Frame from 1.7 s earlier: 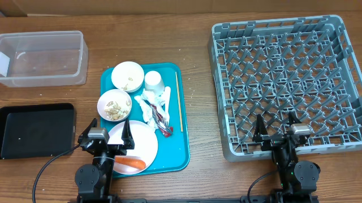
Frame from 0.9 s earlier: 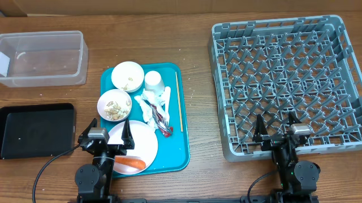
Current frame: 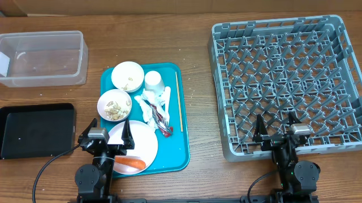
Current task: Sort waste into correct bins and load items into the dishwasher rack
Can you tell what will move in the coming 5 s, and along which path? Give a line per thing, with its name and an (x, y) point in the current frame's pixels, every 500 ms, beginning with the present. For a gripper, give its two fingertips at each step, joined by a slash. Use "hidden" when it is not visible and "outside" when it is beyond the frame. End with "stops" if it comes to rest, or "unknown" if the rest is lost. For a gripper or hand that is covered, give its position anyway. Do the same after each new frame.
robot's left gripper: (96, 119)/(126, 120) (96, 119)/(126, 120) (96, 119)/(126, 120) (96, 119)/(126, 120) (96, 119)/(126, 120) (98, 119)/(127, 120) (121, 121)/(145, 128) (99, 111)/(129, 106) (106, 118)/(135, 112) (114, 114)/(140, 110) (122, 112)/(137, 110)

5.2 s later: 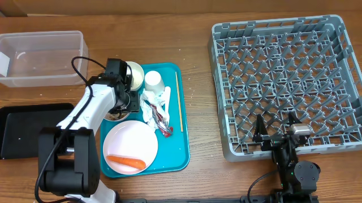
pink bowl: (114, 105) (114, 105) (114, 105) (114, 105) (114, 105) (114, 105) (114, 107) (104, 104) (87, 99) (72, 102) (57, 107)
peanut and rice scraps: (116, 110) (116, 110) (116, 110) (116, 110) (116, 110) (116, 111) (116, 113) (105, 110) (88, 103) (75, 110) (64, 120)
robot's left gripper: (124, 109)/(137, 108) (130, 110)/(142, 111) (127, 105)/(138, 105) (127, 105)/(137, 106) (129, 107)/(137, 107) (130, 107)/(135, 108) (131, 109)/(131, 109) (128, 106)/(128, 106) (109, 89)/(109, 89) (54, 92)/(54, 92) (38, 103)/(38, 103)

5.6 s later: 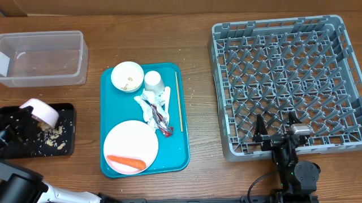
pink bowl: (40, 113) (33, 114) (35, 114) (34, 112) (45, 102) (81, 95) (109, 101) (113, 103) (114, 106) stops
peanut and rice scraps: (51, 132) (44, 139) stops
robot's left gripper: (31, 108)/(31, 108) (22, 111)/(22, 110) (24, 111)/(24, 111) (23, 109)/(22, 109) (17, 102)/(17, 102) (104, 93)/(104, 93) (127, 99)/(128, 99) (129, 99)/(130, 99) (125, 106)/(132, 104) (107, 100)/(126, 96) (98, 157)/(126, 133)

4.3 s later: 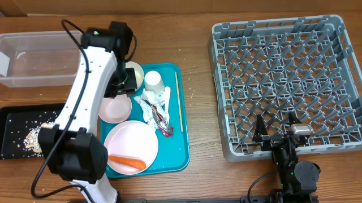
orange carrot: (127, 162) (127, 162) (127, 162) (127, 162) (127, 161) (128, 159) (129, 155) (130, 150) (129, 140) (114, 129) (61, 123)
robot's left gripper: (116, 97)/(128, 95) (96, 120)/(129, 108) (112, 183)/(122, 151) (124, 175)/(130, 147) (127, 169)/(134, 142) (130, 168)/(139, 142) (132, 160)/(137, 146) (130, 155)/(133, 147) (130, 151)/(133, 146) (118, 128)/(122, 123) (44, 125)/(45, 119)

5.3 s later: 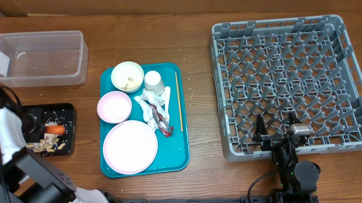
robot's left gripper: (43, 133)/(44, 125) (40, 140)/(43, 121) (37, 117)/(45, 96) (80, 96)/(102, 76) (104, 79)/(125, 64) (108, 88)/(127, 76) (107, 86)/(120, 77) (107, 87)/(121, 79) (111, 86)/(119, 82) (114, 84)/(116, 83) (114, 80)/(114, 80)

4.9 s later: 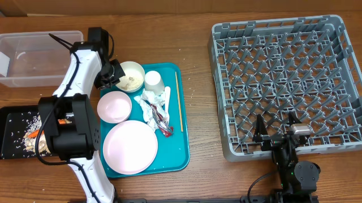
white bowl: (128, 76) (120, 56) (93, 63) (35, 89) (6, 119) (6, 139) (6, 147) (12, 142) (17, 138) (20, 135) (20, 135)
robot's left gripper: (115, 83)/(115, 83) (107, 58)/(107, 58) (73, 70)/(73, 70) outside outside outside outside outside outside outside outside

